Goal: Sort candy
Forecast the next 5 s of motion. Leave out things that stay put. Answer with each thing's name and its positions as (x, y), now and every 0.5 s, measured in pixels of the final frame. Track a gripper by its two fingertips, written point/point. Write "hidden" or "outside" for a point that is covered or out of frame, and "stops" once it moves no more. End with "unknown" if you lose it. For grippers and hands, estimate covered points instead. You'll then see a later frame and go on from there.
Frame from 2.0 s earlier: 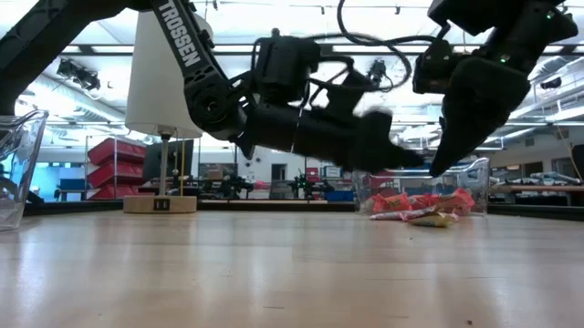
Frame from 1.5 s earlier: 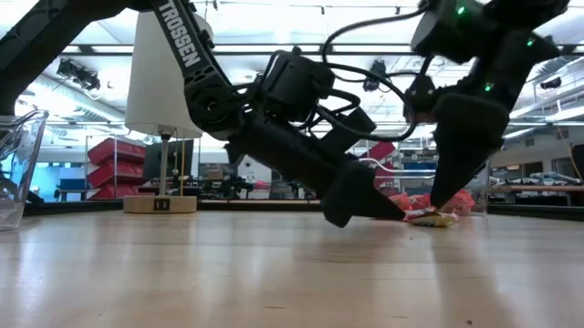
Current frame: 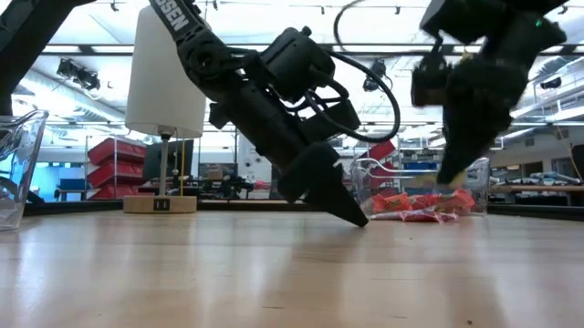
robot's left gripper: (363, 225)/(363, 225) (347, 216)/(347, 216) (351, 152)/(351, 152) (346, 155)/(346, 155) (344, 157)/(344, 157) (345, 156)/(345, 157) (350, 87)/(350, 87) (295, 29)/(295, 29) (254, 1)/(254, 1) (220, 7)/(219, 7) (218, 12)/(217, 12)
robot's right gripper: (443, 186)/(443, 186) (486, 106)/(486, 106) outside outside outside outside outside (454, 72)/(453, 78) (409, 116)/(410, 119) (384, 147)/(386, 148) (398, 181)/(400, 181)

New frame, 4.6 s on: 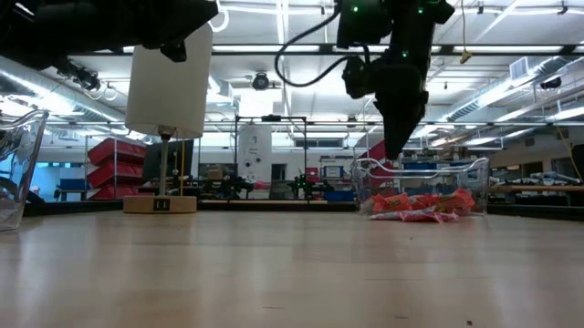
pink wrapped candy: (420, 215) (420, 215) (420, 215) (420, 216) (421, 216) (422, 217) (419, 215) (416, 196) (423, 147) (494, 59) hidden
robot's left gripper: (218, 8)/(217, 8) (218, 14)/(218, 14) (218, 17)/(218, 17) (218, 18)/(218, 17) (219, 21)/(218, 21) (219, 23)/(218, 23) (219, 29)/(218, 28) stops
robot's right gripper: (390, 156)/(391, 157) (400, 182)/(401, 182) (400, 185)/(405, 183) (409, 197)/(412, 193) (418, 216)/(416, 210) (426, 227)/(422, 221) (424, 223)/(422, 222) (418, 203)/(417, 202) (426, 154)/(424, 154) (498, 66)/(496, 68) outside

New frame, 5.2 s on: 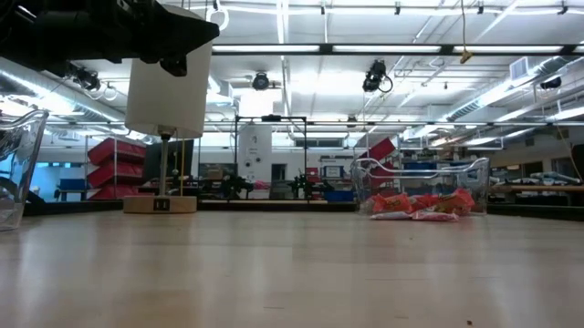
robot's right gripper: outside outside outside outside outside outside outside outside (378, 19)/(378, 26) (382, 107)/(382, 108) (363, 134)/(363, 133)

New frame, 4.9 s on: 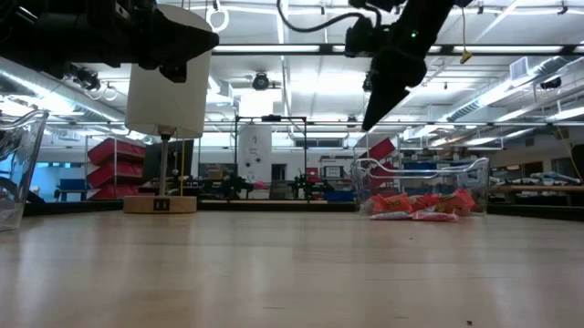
robot's left gripper: (218, 39)/(218, 38) (218, 44)/(218, 44) (218, 45)/(218, 45) (219, 47)/(218, 47) (219, 47)/(219, 47) (218, 49)/(218, 49) (219, 49)/(218, 49) (218, 51)/(218, 51) (218, 55)/(218, 55) (210, 51)/(209, 50) (190, 47)/(189, 47)
robot's right gripper: (366, 128)/(366, 128) (383, 171)/(382, 168) (389, 192)/(385, 186) (398, 213)/(396, 206) (390, 215)/(390, 208) (392, 219)/(392, 212) (393, 222)/(393, 218) stops

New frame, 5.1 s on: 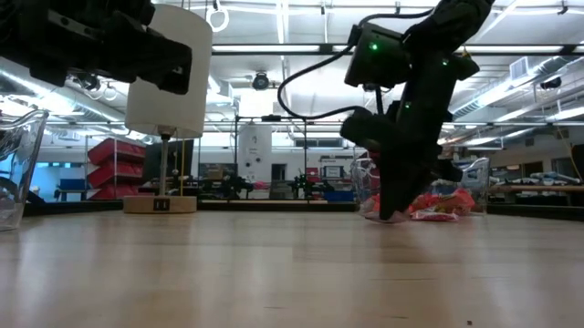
pink and white wrapped candy: (385, 216) (362, 206) (362, 205) (363, 204) (350, 167) (345, 113) (385, 59) (429, 17) (500, 5) hidden hidden
robot's left gripper: (189, 51)/(188, 51) (184, 68)/(183, 68) (174, 79)/(173, 79) (172, 82)/(172, 81) (171, 84)/(171, 83) (171, 85)/(170, 85) (162, 104)/(161, 104) (160, 108)/(159, 108) (192, 29)/(191, 28) (211, 27)/(211, 27) (219, 38)/(219, 38)
robot's right gripper: (388, 220)/(390, 220) (357, 207)/(360, 208) (356, 206)/(358, 207) (354, 205)/(357, 206) (342, 179)/(343, 180) (341, 119)/(341, 120) (379, 52)/(379, 53) (442, 18)/(442, 19) outside outside outside

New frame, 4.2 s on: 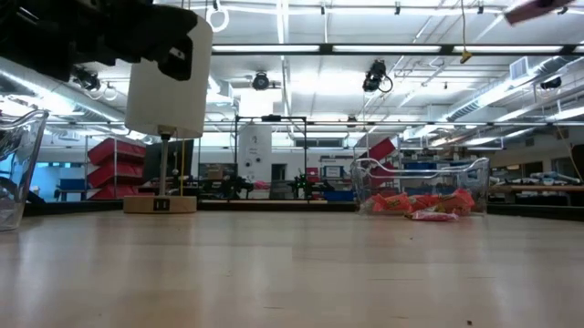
robot's left gripper: (195, 17)/(195, 17) (215, 32)/(215, 32) (220, 39)/(219, 38) (220, 38)/(220, 38) (220, 39)/(220, 39) (220, 39)/(220, 39) (220, 39)/(220, 39) (220, 40)/(220, 40) (220, 26)/(220, 25) (221, 29)/(220, 29) (221, 38)/(220, 37)
robot's right gripper: (553, 3)/(553, 3) outside outside outside outside outside outside outside (497, 66)/(508, 68) (405, 96)/(422, 99) (386, 143)/(402, 142)

